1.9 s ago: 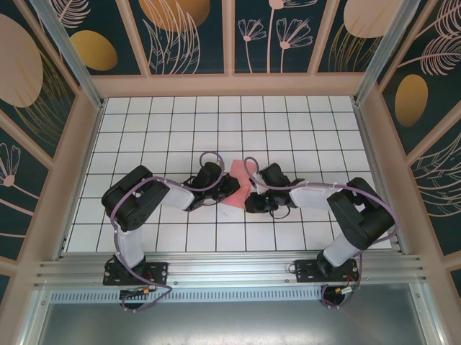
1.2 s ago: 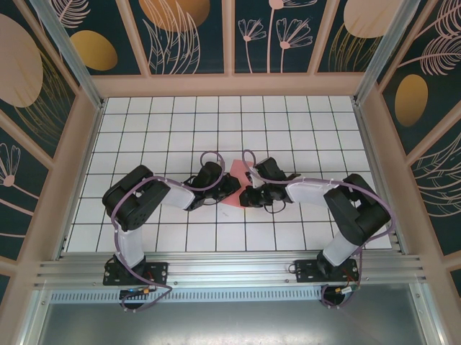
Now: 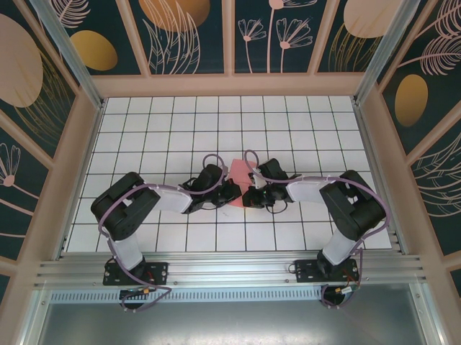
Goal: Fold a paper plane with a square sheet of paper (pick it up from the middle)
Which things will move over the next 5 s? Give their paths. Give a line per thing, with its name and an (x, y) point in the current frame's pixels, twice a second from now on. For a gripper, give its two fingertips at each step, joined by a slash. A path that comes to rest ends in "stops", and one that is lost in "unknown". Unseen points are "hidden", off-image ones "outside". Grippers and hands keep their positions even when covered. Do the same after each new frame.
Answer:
robot's left gripper: (241, 193)/(241, 193) (239, 195)/(241, 195) (236, 191)/(238, 190) (232, 185)/(235, 184) (232, 182)/(235, 181) (230, 177)/(234, 175) (230, 171)/(232, 170) (239, 183)/(240, 182) stops

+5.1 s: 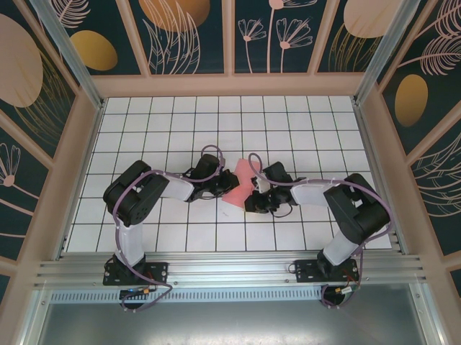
pink paper sheet: (241, 183) (241, 183) (241, 183) (241, 184) (241, 184) (241, 183) (243, 181) (247, 175) (248, 182) (249, 188) (249, 190)
robot's left gripper: (238, 184)/(239, 183) (235, 181)/(239, 179) (235, 186)/(237, 185) (238, 191)/(240, 190) (238, 193)/(240, 192) (239, 192)/(240, 191) (239, 192)/(240, 191) (229, 178)/(232, 176) (192, 175)/(196, 172) (172, 176)/(175, 173) (193, 180)/(197, 177)
robot's right gripper: (245, 209)/(247, 210) (253, 186)/(260, 188) (252, 179)/(259, 182) (251, 177)/(259, 181) (249, 175)/(256, 179) (247, 179)/(253, 183) (246, 187)/(249, 188) (255, 174)/(255, 174) (279, 173)/(279, 173) (243, 200)/(248, 198) (240, 187)/(251, 186)

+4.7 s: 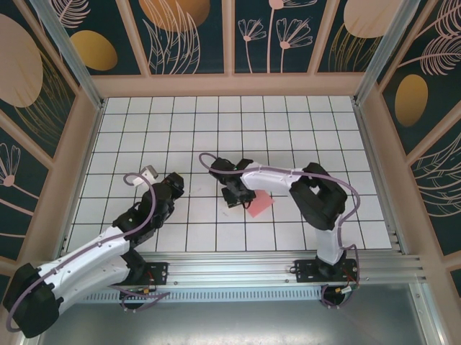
robot's left gripper: (174, 178)/(177, 174) (215, 181)/(221, 178) (231, 191)/(238, 187) (237, 187)/(243, 185) (240, 185)/(247, 184) (242, 186)/(247, 185) (236, 185)/(245, 185) (248, 204)/(259, 212) (252, 206)/(260, 213) (256, 205)/(256, 206) (251, 202)/(251, 203)
robot's right gripper: (235, 202)/(243, 199) (261, 179)/(271, 181) (260, 188)/(268, 190) (259, 195)/(264, 196) (257, 193)/(264, 195) (255, 187)/(259, 188) (261, 193)/(261, 193) (256, 190)/(256, 190) (256, 189)/(256, 190) (257, 189)/(257, 189) (257, 184)/(262, 188)

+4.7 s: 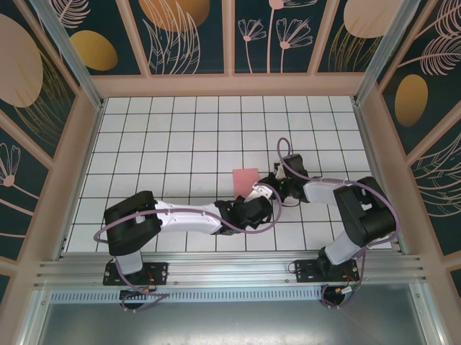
robot's left gripper: (255, 204)/(255, 204) (250, 202)/(251, 203) (251, 203)/(251, 203) (250, 199)/(251, 199) (246, 196)/(247, 196) (244, 199)/(244, 199) (241, 196)/(242, 197) (241, 198)/(241, 198) stops
robot's right gripper: (256, 189)/(258, 190) (259, 179)/(264, 182) (254, 171)/(255, 172) (252, 180)/(253, 180) stops

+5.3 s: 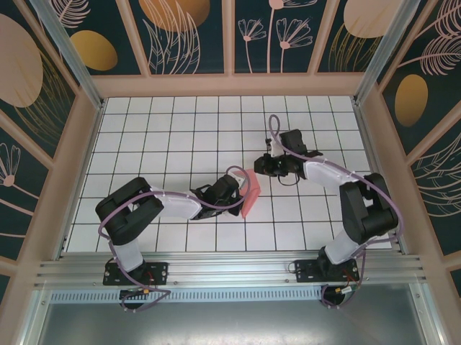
robot's right gripper: (254, 169)/(256, 169) (253, 188)/(253, 188) (252, 189)/(253, 189) (253, 193)/(253, 193) (257, 188)/(257, 188) (257, 191)/(258, 191) (256, 189)/(256, 189) (253, 196)/(253, 196) (251, 201)/(251, 201) (250, 202)/(250, 202) (246, 203)/(247, 203)

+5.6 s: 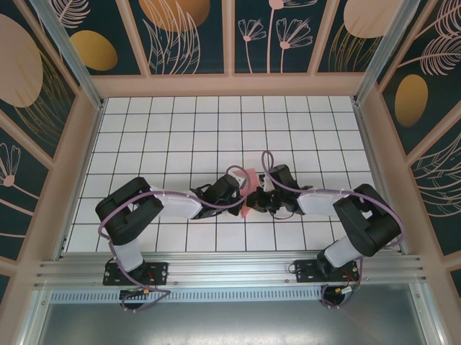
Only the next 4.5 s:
robot's left gripper: (241, 201)/(241, 201) (241, 201)/(241, 201) (241, 201)/(241, 201) (241, 201)/(241, 201) (241, 201)/(241, 201) (241, 200)/(241, 201) (240, 201)/(241, 201) (240, 201)/(241, 201) (230, 193)/(240, 196) (247, 191)/(247, 191)
robot's right gripper: (246, 204)/(246, 205) (244, 212)/(244, 212) (243, 213)/(244, 213) (242, 216)/(243, 216) (241, 217)/(241, 217) (258, 193)/(258, 194) (253, 194)/(254, 194) (257, 188)/(258, 189) stops

